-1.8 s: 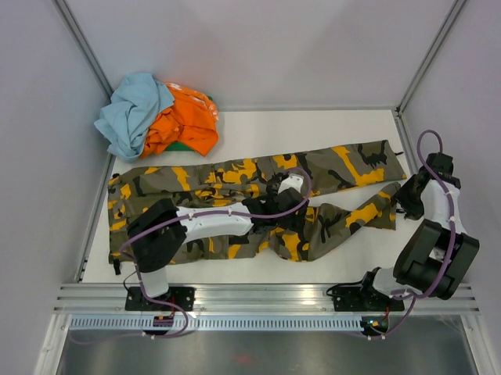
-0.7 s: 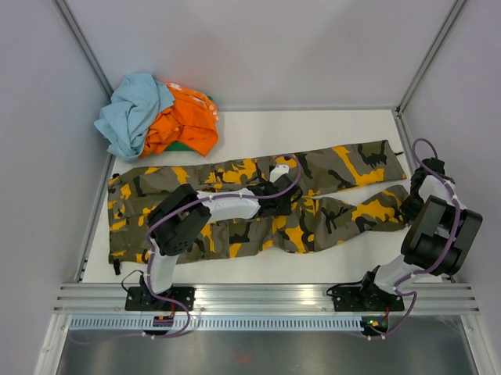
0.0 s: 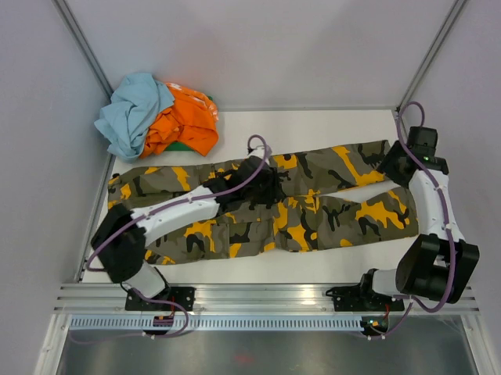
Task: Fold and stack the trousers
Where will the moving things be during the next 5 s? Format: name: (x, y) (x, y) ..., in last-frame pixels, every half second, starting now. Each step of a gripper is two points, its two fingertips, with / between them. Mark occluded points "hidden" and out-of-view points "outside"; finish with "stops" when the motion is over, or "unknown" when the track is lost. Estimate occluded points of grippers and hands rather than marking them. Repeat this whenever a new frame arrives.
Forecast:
robot's left gripper: (272, 195)/(283, 195) (213, 219)/(222, 215) (207, 219)/(215, 215) (187, 212)/(195, 206) (139, 220)/(142, 212) (120, 201)/(120, 201) (130, 186)/(130, 186) (134, 178)/(134, 178) (139, 167)/(139, 167) (132, 168)/(134, 164) (137, 183)/(142, 175)
robot's right gripper: (380, 172)/(395, 180) (358, 213)/(361, 215) (367, 206)/(384, 225) (355, 186)/(373, 199) (344, 139)/(361, 150) (349, 155)/(350, 156) (361, 161)/(361, 161) (366, 167)/(366, 167) stops

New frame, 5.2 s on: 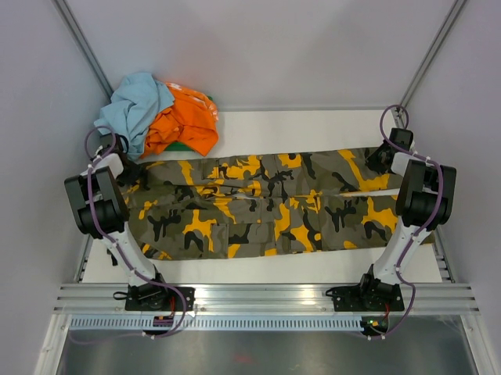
robot's left gripper: (138, 183)/(142, 177) (140, 169)/(142, 166) (132, 172)/(147, 153) (139, 237)/(147, 211) (141, 256)/(144, 230) (145, 244)/(148, 220) (146, 235)/(148, 221) (148, 229)/(148, 229) stops
robot's right gripper: (366, 164)/(366, 164) (367, 161)/(367, 161) (363, 142)/(378, 152) (356, 156)/(376, 168) (360, 171)/(379, 189) (366, 192)/(381, 214) (368, 196)/(382, 218) (368, 202)/(382, 225) (368, 210)/(381, 233) (376, 233)/(385, 258) (373, 241)/(377, 250)

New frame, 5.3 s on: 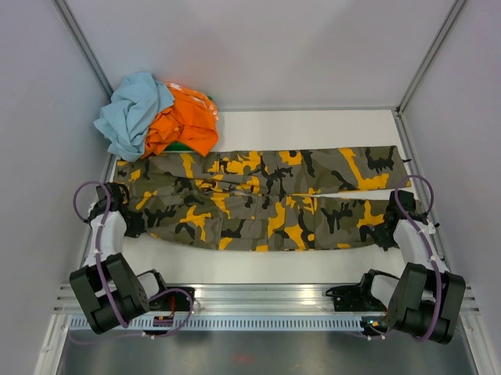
camouflage trousers: (262, 198) (257, 188) (257, 185) (249, 181) (250, 181) (248, 180) (244, 181) (244, 182) (244, 184) (249, 193) (257, 197)
robot's left gripper: (141, 230)/(141, 230) (121, 216)/(121, 216) (123, 201)/(123, 201) (130, 178)/(130, 178) (137, 177)/(137, 177) (116, 179)/(123, 168) (130, 153)/(150, 137) (157, 184)/(157, 184) (165, 192)/(165, 192) (186, 210)/(186, 210) (178, 186)/(188, 180)
robot's right gripper: (377, 242)/(377, 242) (382, 215)/(382, 215) (377, 173)/(377, 173) (360, 149)/(360, 149) (357, 152)/(357, 152) (378, 143)/(385, 144) (366, 128)/(380, 131) (329, 163)/(329, 163) (351, 178)/(351, 178) (376, 199)/(376, 199) (393, 179)/(413, 195)

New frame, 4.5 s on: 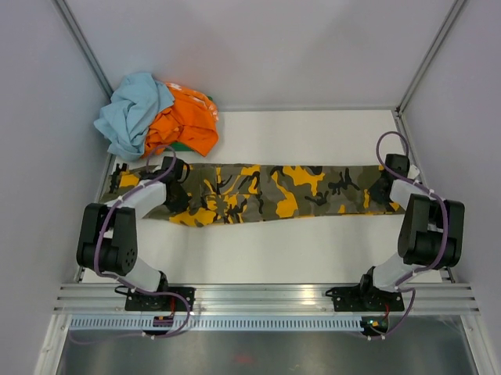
camouflage trousers: (249, 193) (257, 196) (260, 198) (260, 198) (260, 198) (258, 198) (239, 197) (221, 196) (214, 196) stops
robot's left gripper: (184, 209)/(184, 209) (179, 190)/(188, 185) (178, 173)/(196, 166) (182, 180)/(199, 174) (183, 182)/(200, 176) (182, 180)/(199, 174) (151, 174)/(166, 163) (144, 194)/(158, 181) (149, 205)/(163, 191) (146, 206)/(160, 192) (170, 194)/(183, 183)
robot's right gripper: (374, 198)/(374, 198) (389, 182)/(408, 197) (410, 203)/(428, 221) (413, 193)/(433, 206) (410, 196)/(420, 203) (414, 198)/(414, 198) (340, 160)/(340, 160) (245, 197)/(245, 197) (224, 177)/(224, 177) (199, 199)/(212, 195) (236, 142)/(257, 142)

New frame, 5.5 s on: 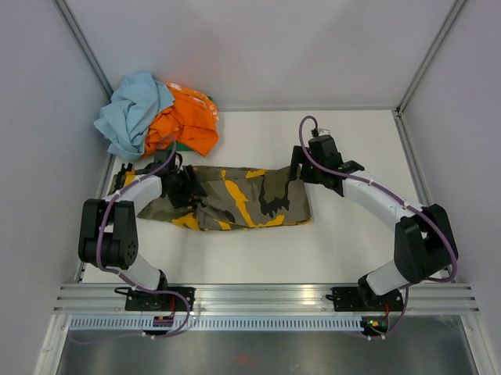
robot's left gripper: (191, 203)/(206, 194) (204, 186)/(204, 186) (203, 159)/(203, 159) (199, 154)/(199, 154) (185, 173)/(185, 173) (173, 195)/(189, 180) (170, 200)/(181, 191) (187, 217)/(196, 211) (188, 216)/(197, 212) (183, 213)/(183, 213) (168, 231)/(188, 214)
robot's right gripper: (289, 173)/(311, 176) (291, 184)/(308, 186) (294, 181)/(311, 184) (295, 182)/(313, 184) (296, 183)/(314, 184) (293, 187)/(309, 189) (289, 185)/(305, 186) (284, 182)/(299, 183) (283, 184)/(299, 185) (282, 186)/(297, 187) (281, 188)/(297, 188)

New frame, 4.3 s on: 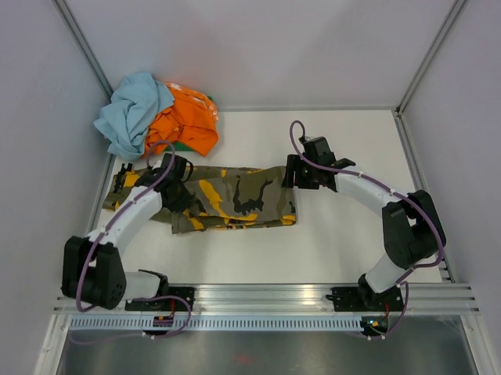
camouflage trousers: (204, 197) (204, 198) (204, 199) (204, 199) (204, 198) (204, 196) (220, 193) (225, 193) (218, 196) stops
robot's left gripper: (187, 206)/(187, 206) (170, 244)/(189, 228) (161, 206)/(177, 193) (172, 210)/(184, 201) (181, 200)/(181, 200) (219, 168)/(219, 168) (313, 127)/(313, 127) (299, 140)/(299, 140) (234, 182)/(234, 182) (225, 185)/(225, 185) (218, 190)/(218, 190)
robot's right gripper: (283, 185)/(298, 186) (281, 186)/(297, 187) (280, 187)/(296, 188) (279, 188)/(295, 188) (280, 189)/(296, 189) (309, 169)/(329, 173) (370, 166)/(389, 179) (379, 169)/(399, 183) (352, 169)/(371, 181) (321, 177)/(340, 184) (308, 183)/(327, 189)

